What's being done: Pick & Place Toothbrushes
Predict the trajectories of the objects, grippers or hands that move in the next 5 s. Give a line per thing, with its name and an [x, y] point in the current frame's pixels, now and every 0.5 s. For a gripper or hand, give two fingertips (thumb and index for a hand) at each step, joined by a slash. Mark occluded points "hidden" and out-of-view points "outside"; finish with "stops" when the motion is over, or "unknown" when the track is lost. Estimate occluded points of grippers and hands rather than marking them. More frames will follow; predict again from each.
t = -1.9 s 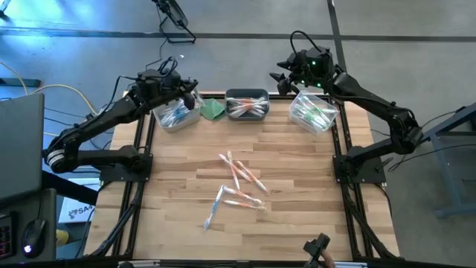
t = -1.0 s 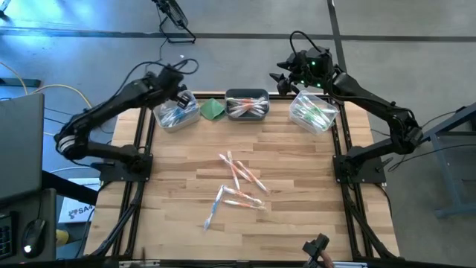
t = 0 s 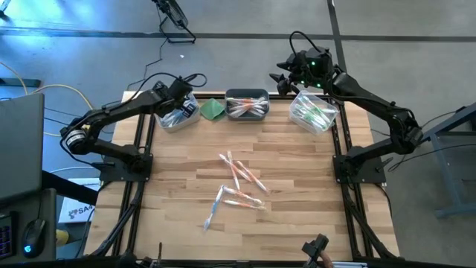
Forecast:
robot's left gripper: [177, 96]/[178, 97] [173, 92]/[173, 93] [173, 94]/[174, 95] [173, 92]/[181, 96] [181, 91]/[187, 93] [186, 91]/[188, 92] [192, 87]/[195, 88] [199, 93]/[201, 95] [189, 96]/[190, 98] [178, 95]/[179, 98] [173, 103]/[174, 106]
robot's right gripper: [270, 75]/[277, 66] [270, 75]/[277, 67] [271, 76]/[277, 68] [271, 77]/[278, 68] [271, 77]/[278, 68] [271, 77]/[278, 68] [271, 77]/[278, 68] [271, 77]/[278, 68] [270, 72]/[277, 64] [268, 66]/[275, 57] [264, 85]/[269, 77]

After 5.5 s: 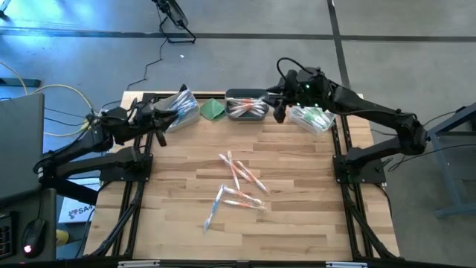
wrapped orange toothbrush: [252, 176] [252, 176] [252, 176] [252, 176] [252, 176] [252, 176] [252, 176] [257, 168] [258, 147] [252, 123] [245, 99]
robot's left gripper: [178, 111]/[179, 114] [169, 114]/[170, 117] [167, 114]/[168, 117] [168, 115]/[169, 117] [168, 115]/[169, 117] [168, 115]/[169, 117] [168, 115]/[169, 117] [168, 115]/[169, 117] [168, 115]/[168, 116] [168, 115]/[169, 117] [166, 112]/[167, 114]
robot's right gripper: [262, 99]/[266, 91] [257, 116]/[259, 110] [249, 142]/[251, 137] [249, 160]/[251, 154] [246, 167]/[248, 161] [241, 167]/[244, 161] [243, 168]/[245, 163] [245, 163]/[245, 163] [244, 143]/[244, 143] [236, 119]/[236, 119] [234, 93]/[234, 93]

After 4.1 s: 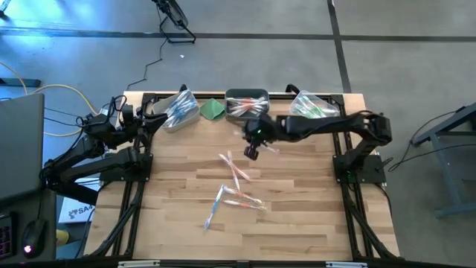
wrapped orange toothbrush: [257, 142] [251, 118] [244, 94] [244, 94] [245, 94] [245, 96] [246, 97] [246, 98] [246, 98] [246, 98] hidden
hand on the right: outside outside outside outside [259, 244]/[266, 231] [259, 241]/[265, 228] [258, 239]/[265, 226] [258, 237]/[264, 223] [257, 249]/[262, 237] [248, 266]/[252, 258] outside
robot's right gripper: [244, 138]/[244, 138] [236, 114]/[236, 114] [233, 90]/[233, 89] [234, 83]/[234, 83] [233, 88]/[233, 87] [236, 89]/[236, 89] [238, 90]/[238, 90] [238, 91]/[239, 86] [234, 83]/[235, 79] [227, 90]/[228, 88] [224, 115]/[224, 113]

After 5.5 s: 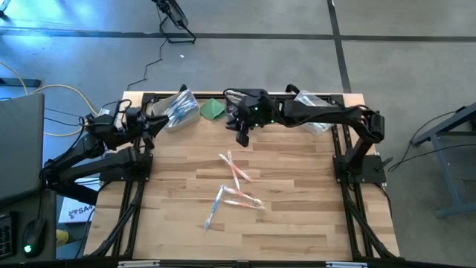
robot's left gripper: [169, 116]/[170, 119] [172, 117]/[173, 119] [190, 118]/[191, 120] [205, 132]/[206, 133] [213, 148]/[214, 150] [224, 168]/[224, 168] [212, 189]/[212, 189] [216, 195]/[216, 195] [212, 196]/[218, 199] [213, 198]/[219, 200] [215, 200]/[221, 202]
robot's right gripper: [227, 125]/[227, 122] [237, 117]/[237, 117] [255, 115]/[255, 115] [267, 111]/[267, 110] [271, 105]/[271, 105] [273, 102]/[273, 102] [274, 104]/[274, 104] [274, 106]/[274, 105] [275, 107]/[275, 107] stops

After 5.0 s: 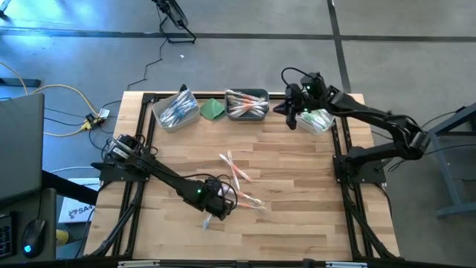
wrapped blue toothbrush: [213, 207] [213, 206] [210, 204] [198, 170] [186, 136] [177, 105] [173, 97] [176, 107] stops
robot's left gripper: [215, 200]/[221, 202] [215, 202]/[217, 203] [212, 200]/[214, 201] [204, 174]/[206, 175] [191, 134]/[193, 135] [174, 98]/[176, 99] [172, 92]/[174, 93] [176, 102]/[178, 103] [174, 103]/[178, 105] [176, 95]/[184, 99] [187, 87]/[196, 90]
robot's right gripper: [273, 110]/[273, 109] [272, 109]/[272, 108] [271, 108]/[272, 108] [271, 108]/[272, 108] [271, 107]/[271, 107] [271, 98]/[271, 97] stops

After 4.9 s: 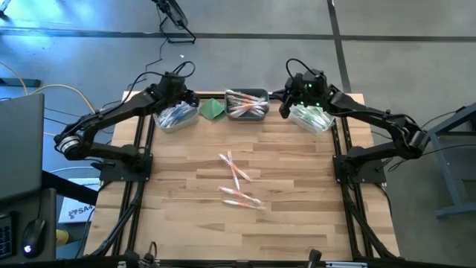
wrapped orange toothbrush: [235, 167] [235, 167] [235, 167] [235, 167] [235, 167] [235, 167] [235, 167] [236, 169] [242, 158] [254, 127] [255, 109]
robot's left gripper: [184, 90]/[193, 93] [197, 92]/[205, 96] [207, 122]/[211, 126] [210, 139]/[212, 141] [211, 144]/[211, 144] [213, 142]/[213, 142] [213, 141]/[213, 141] [213, 141]/[213, 141] [209, 137]/[209, 138] [198, 132]/[198, 132] [196, 122]/[196, 122]
robot's right gripper: [272, 94]/[273, 94] [269, 110]/[269, 110] [263, 125]/[263, 125] [253, 133]/[253, 133] [243, 154]/[243, 153] [243, 172]/[244, 165] [241, 179]/[242, 170] [242, 172]/[243, 169] [245, 160]/[245, 160] [259, 129]/[259, 129] [267, 116]/[267, 116]

